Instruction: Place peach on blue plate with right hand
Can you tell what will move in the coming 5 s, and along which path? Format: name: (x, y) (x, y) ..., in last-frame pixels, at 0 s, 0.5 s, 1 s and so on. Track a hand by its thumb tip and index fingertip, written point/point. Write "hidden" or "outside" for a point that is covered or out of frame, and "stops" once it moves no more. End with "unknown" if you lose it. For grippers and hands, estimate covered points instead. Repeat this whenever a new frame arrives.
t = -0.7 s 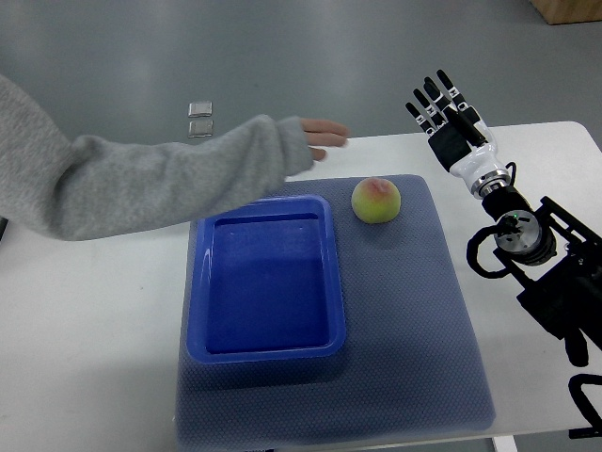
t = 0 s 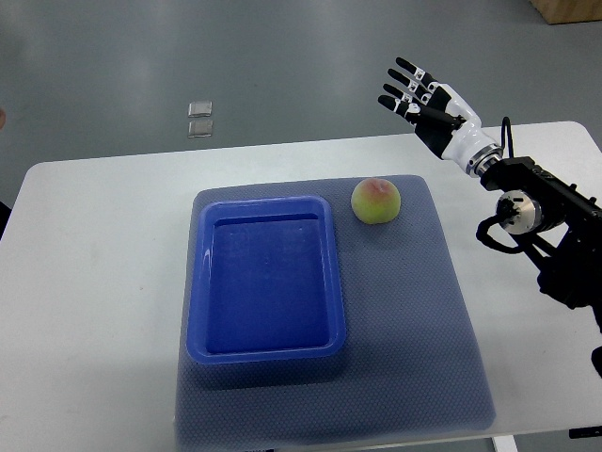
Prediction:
yellow-red peach: (376, 201) (376, 201) (376, 201) (376, 201) (379, 206) (364, 108) (239, 161) (258, 222) (274, 254) (273, 265) (273, 266)
right robot hand: (423, 111)/(398, 59) (409, 148)/(380, 101) (396, 186)/(362, 142) (382, 223)/(344, 184) (379, 227)/(354, 198) (369, 133)/(331, 102) (250, 188)/(207, 154) (262, 246)/(228, 215) (276, 276)/(245, 247) (275, 267)/(229, 223) (278, 189)/(245, 125)

